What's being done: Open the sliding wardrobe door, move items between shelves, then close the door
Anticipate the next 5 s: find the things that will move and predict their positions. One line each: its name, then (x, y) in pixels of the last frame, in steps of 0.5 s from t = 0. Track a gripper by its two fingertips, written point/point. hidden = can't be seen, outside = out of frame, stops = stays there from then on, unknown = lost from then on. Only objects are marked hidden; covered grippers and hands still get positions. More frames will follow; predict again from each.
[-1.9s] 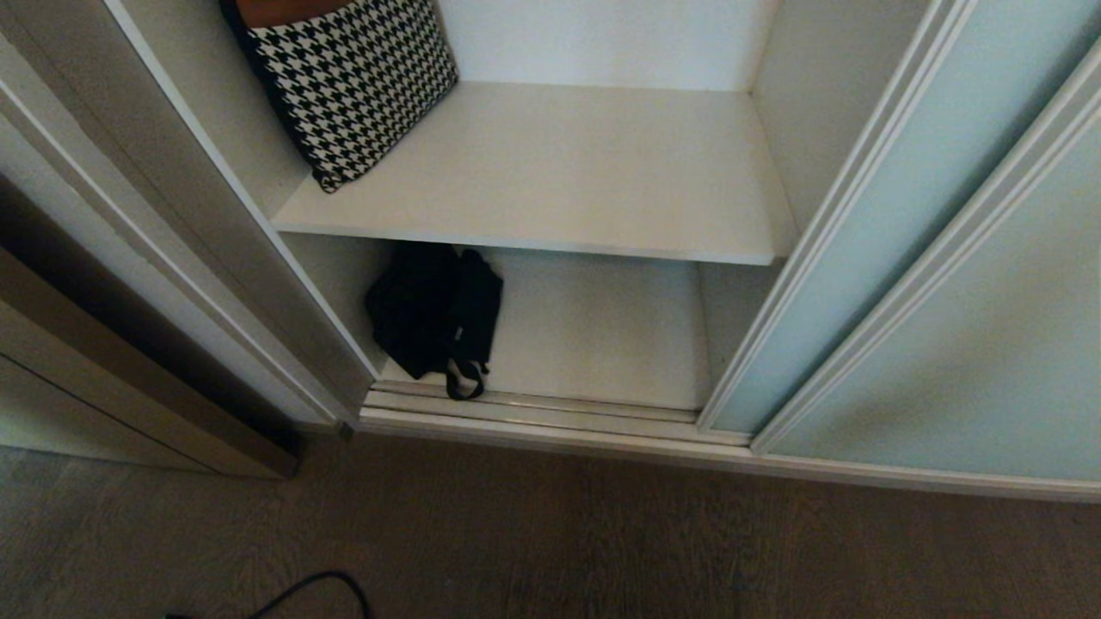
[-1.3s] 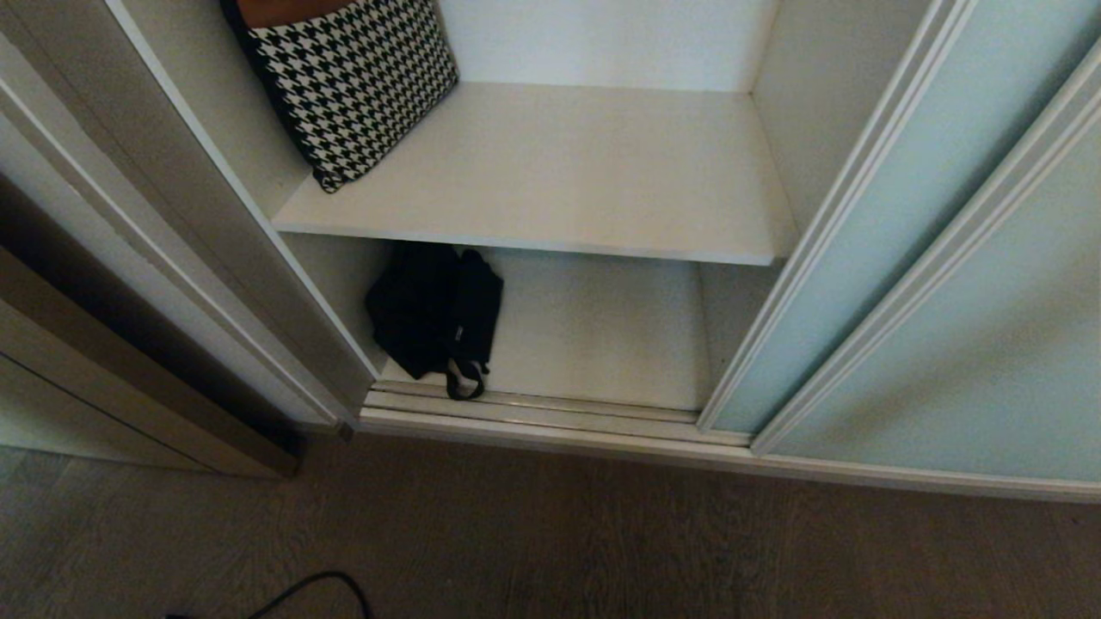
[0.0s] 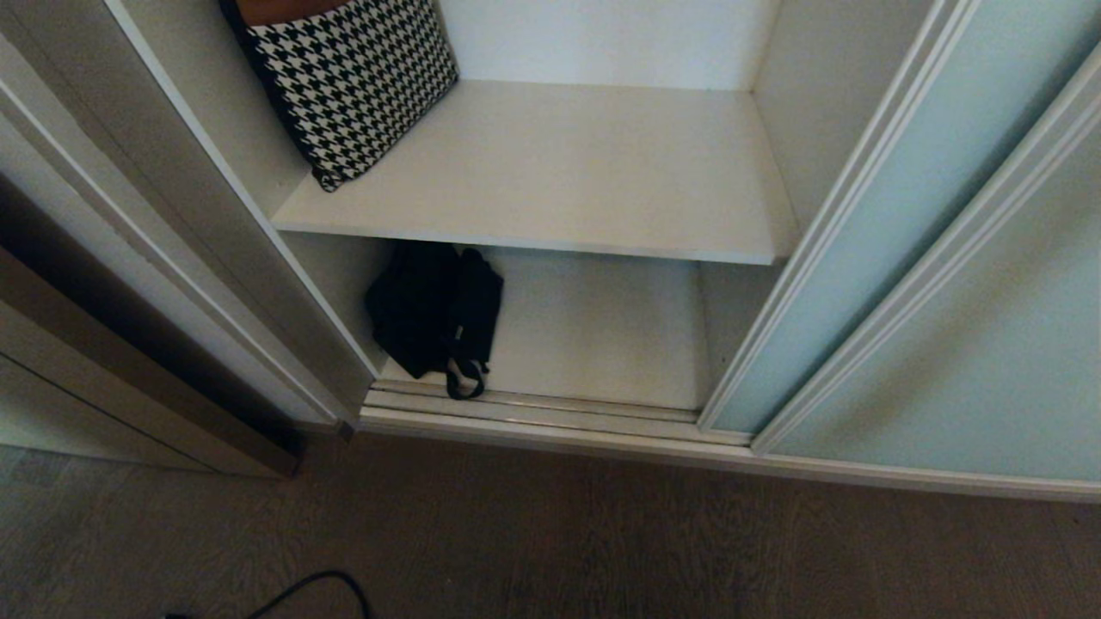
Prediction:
frosted glass sliding wardrobe door: (977, 323) (977, 323) (977, 323) (977, 322) (973, 311) (966, 297) (944, 272) (926, 262) (913, 256) stops
robot's right gripper: outside outside outside outside (1079, 114)/(1080, 116) (1029, 113)/(1030, 115) (940, 91)/(940, 93) outside outside outside (911, 1)/(913, 2)

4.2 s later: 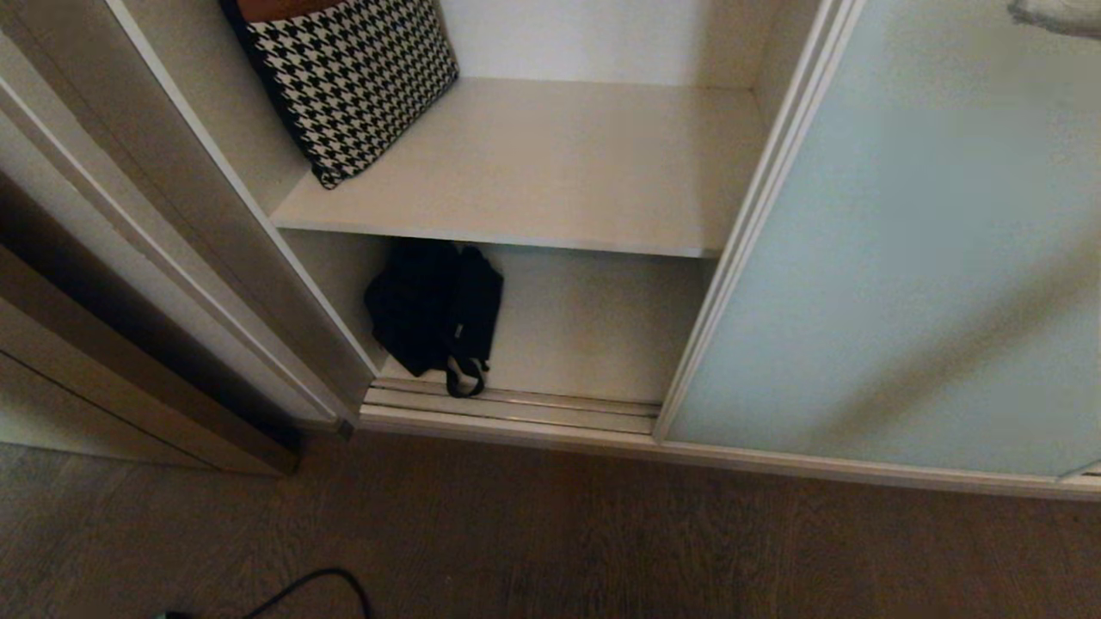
frosted glass sliding wardrobe door: (908, 254) (908, 254) (908, 254) (908, 254) (896, 249) (858, 238) (821, 231) (785, 224) (751, 216) (735, 214) (722, 212)
robot's right gripper: outside outside (888, 21)/(889, 22) (838, 60)/(840, 61) (785, 67)/(787, 67) (663, 62)/(665, 63) (603, 46)/(605, 47) outside outside outside outside

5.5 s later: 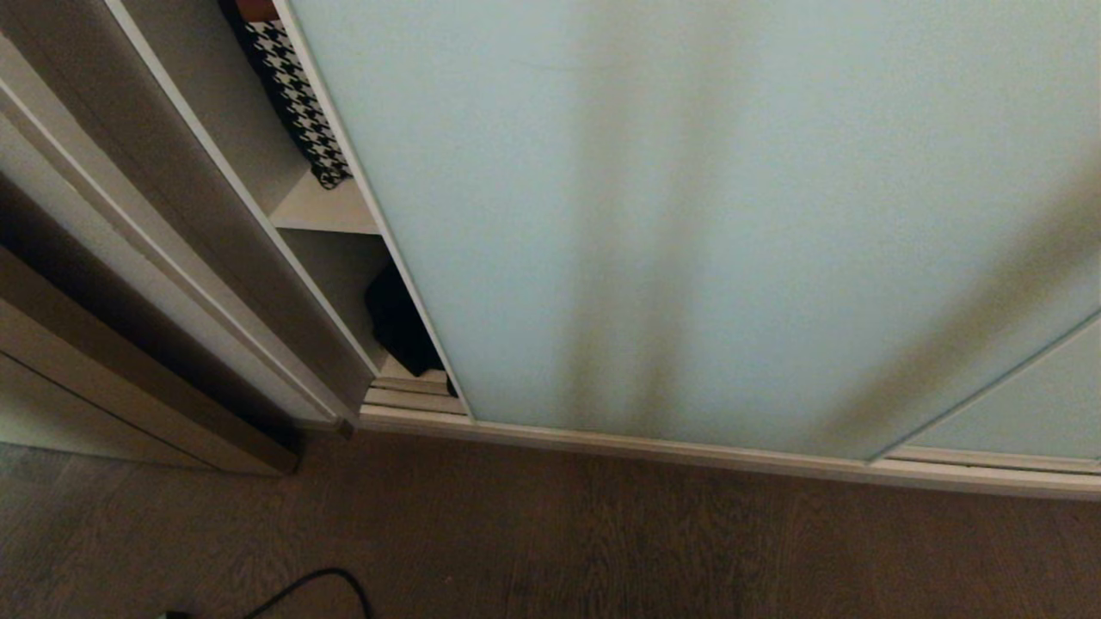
frosted glass sliding wardrobe door: (722, 212) (722, 212) (722, 212) (722, 212) (722, 212) (710, 210) (664, 201) (612, 191) (571, 186) (579, 187) (586, 189)

